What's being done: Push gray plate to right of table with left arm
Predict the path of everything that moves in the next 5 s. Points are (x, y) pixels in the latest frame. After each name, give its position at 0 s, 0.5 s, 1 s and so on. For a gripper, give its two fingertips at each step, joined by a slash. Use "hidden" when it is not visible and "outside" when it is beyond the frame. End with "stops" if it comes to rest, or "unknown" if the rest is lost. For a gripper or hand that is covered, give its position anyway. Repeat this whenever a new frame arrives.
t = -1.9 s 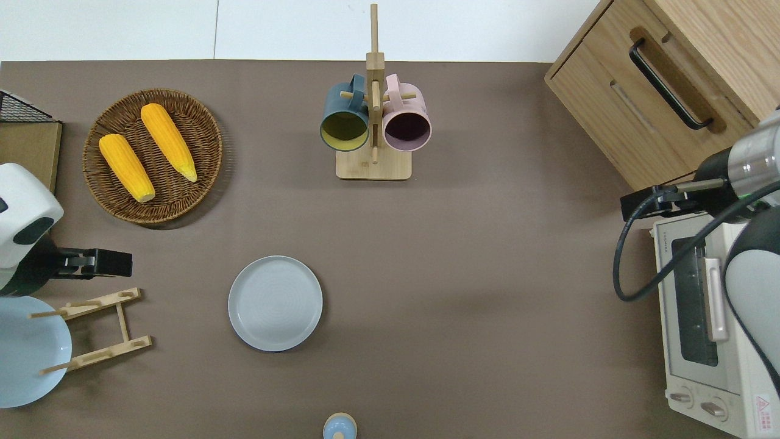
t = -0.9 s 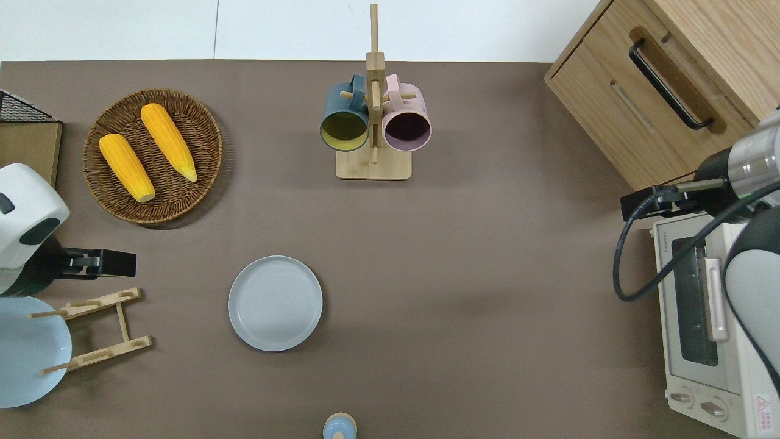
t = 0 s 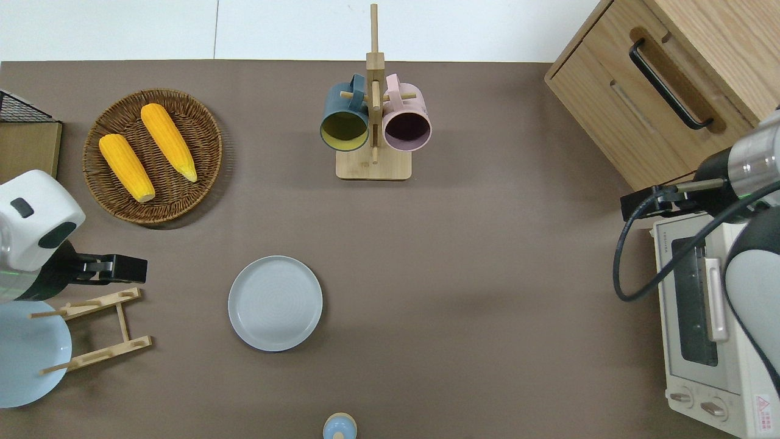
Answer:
gray plate: (275, 304) (275, 304) (275, 304) (275, 304) (275, 304) (275, 304) (275, 304) (275, 304) (275, 304) (275, 304) (303, 303)
left gripper: (147, 265)/(145, 278) (174, 268)/(173, 282) (194, 275)/(194, 288) (208, 285)/(208, 296) (229, 293)/(229, 304) (249, 301)/(249, 311) (261, 306)/(261, 316) (262, 307)/(262, 316) (259, 307)/(259, 316) (252, 305)/(252, 315) (280, 304)/(280, 314)

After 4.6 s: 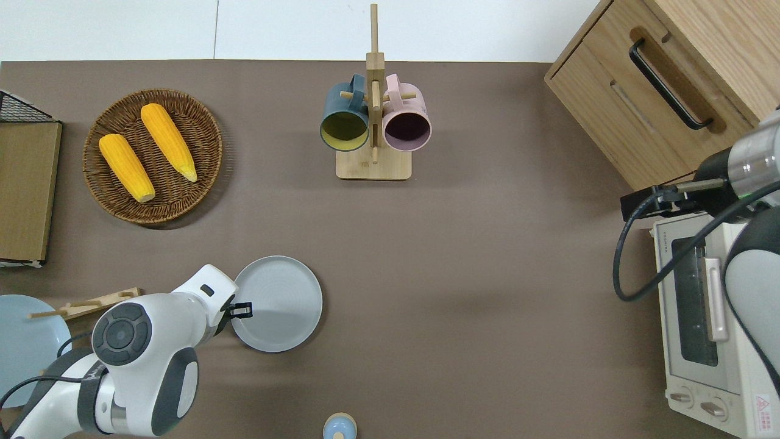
gray plate: (275, 304) (310, 303) (344, 302) (367, 301) (431, 300) (479, 302) (504, 303) (511, 304) stops
left gripper: (251, 305)/(251, 315) (287, 304)/(288, 314) (323, 303)/(324, 313) (348, 302)/(349, 312) (414, 302)/(417, 312) (463, 306)/(466, 315) (489, 308)/(493, 318) (497, 310)/(500, 320) (498, 310)/(502, 320) (493, 303)/(496, 312) (478, 289)/(481, 298)

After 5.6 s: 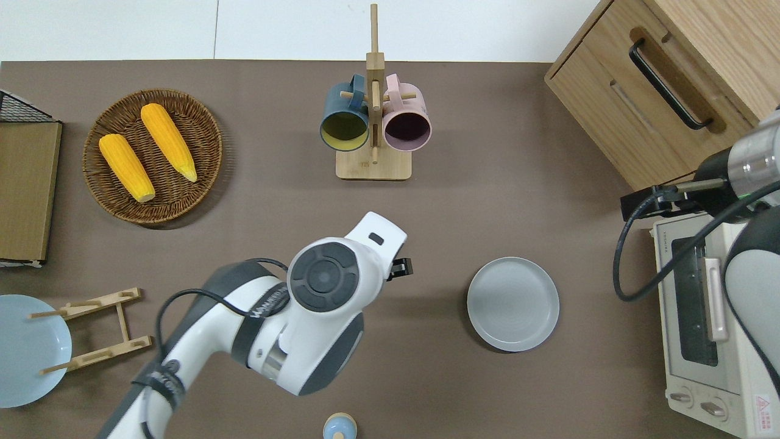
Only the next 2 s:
left gripper: (411, 261)/(412, 272) (337, 256)/(339, 267) (242, 251)/(242, 263) (217, 251)/(217, 263) (127, 249)/(126, 262)

